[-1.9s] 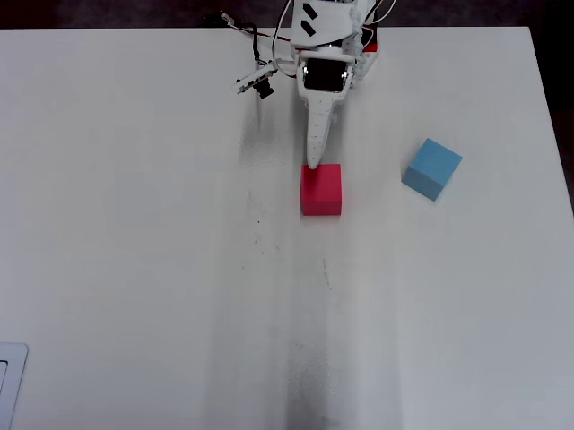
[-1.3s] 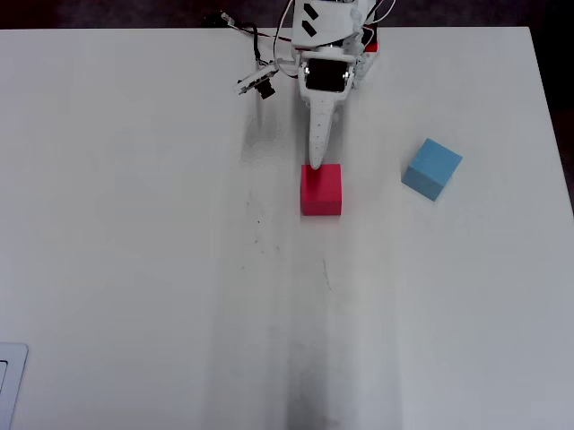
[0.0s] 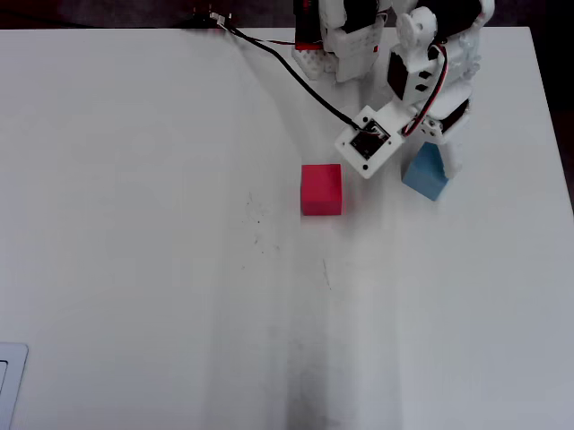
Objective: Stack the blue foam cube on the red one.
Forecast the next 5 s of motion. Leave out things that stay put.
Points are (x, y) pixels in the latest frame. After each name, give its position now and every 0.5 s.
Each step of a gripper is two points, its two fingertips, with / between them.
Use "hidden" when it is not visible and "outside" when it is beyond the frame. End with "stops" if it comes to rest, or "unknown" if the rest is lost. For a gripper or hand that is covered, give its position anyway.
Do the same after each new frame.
blue foam cube: (431, 169) (435, 171) (438, 173) (436, 175) (441, 174) (412, 165) (365, 159) (339, 161) (323, 163) (318, 165) (317, 166)
gripper: (407, 150)/(428, 170) (421, 162)/(443, 181) (424, 168)/(446, 186) (420, 170)/(431, 179) (424, 166)/(433, 175) (411, 147)/(415, 157) (355, 144)/(354, 153) (335, 145)/(333, 156) (316, 148)/(312, 158) (314, 153)/(310, 164) (314, 151)/(305, 172)

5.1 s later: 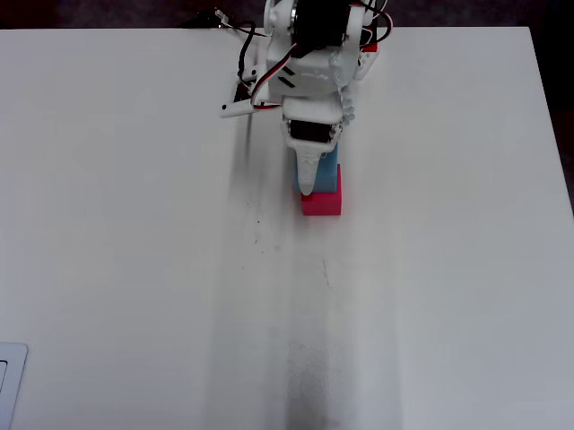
gripper: (314, 150)/(304, 173) (314, 144)/(304, 166) (315, 118)/(307, 130) (320, 100)/(316, 105) (333, 111)/(331, 114) (331, 118)/(329, 121) (315, 125)/(313, 128) (312, 133)/(310, 136) stops

